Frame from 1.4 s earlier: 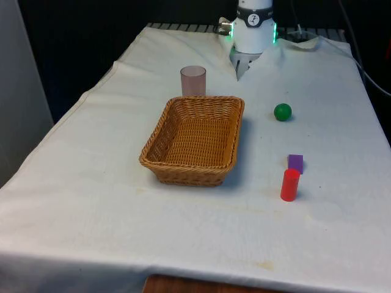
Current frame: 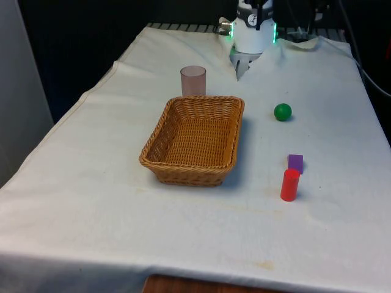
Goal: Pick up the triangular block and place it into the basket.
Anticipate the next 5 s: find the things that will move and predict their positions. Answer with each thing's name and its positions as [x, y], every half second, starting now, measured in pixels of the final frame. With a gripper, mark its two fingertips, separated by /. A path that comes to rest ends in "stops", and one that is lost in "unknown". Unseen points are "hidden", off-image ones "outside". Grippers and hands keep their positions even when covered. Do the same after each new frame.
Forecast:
purple triangular block: [296, 164] [296, 164] [296, 164] [296, 164] [296, 164] [296, 164] [296, 164] [296, 164] [297, 163] [298, 152] [299, 136]
robot gripper: [258, 30]/[310, 34] [272, 53]/[323, 58] [287, 78]/[337, 81] [287, 101]/[336, 104] [283, 123]/[331, 126] [282, 139]/[329, 143] [277, 149]/[323, 154] [279, 155]/[318, 160] [289, 158]/[306, 161] [289, 148]/[307, 151] [290, 132]/[309, 135]

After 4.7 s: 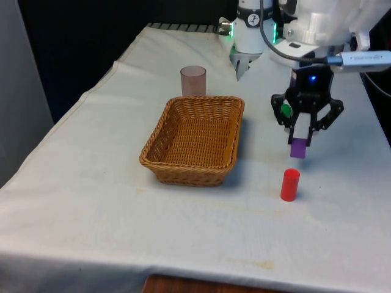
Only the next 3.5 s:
purple triangular block: [298, 148] [296, 129] [279, 112] [250, 108] [223, 113] [200, 125] [187, 134] [179, 141]
robot gripper: [290, 144]/[308, 146] [287, 124]/[306, 127] [270, 107]/[290, 110] [241, 103]/[259, 106] [215, 108]/[232, 111] [193, 120]/[209, 124] [180, 125]/[203, 130] [175, 126]/[210, 133]

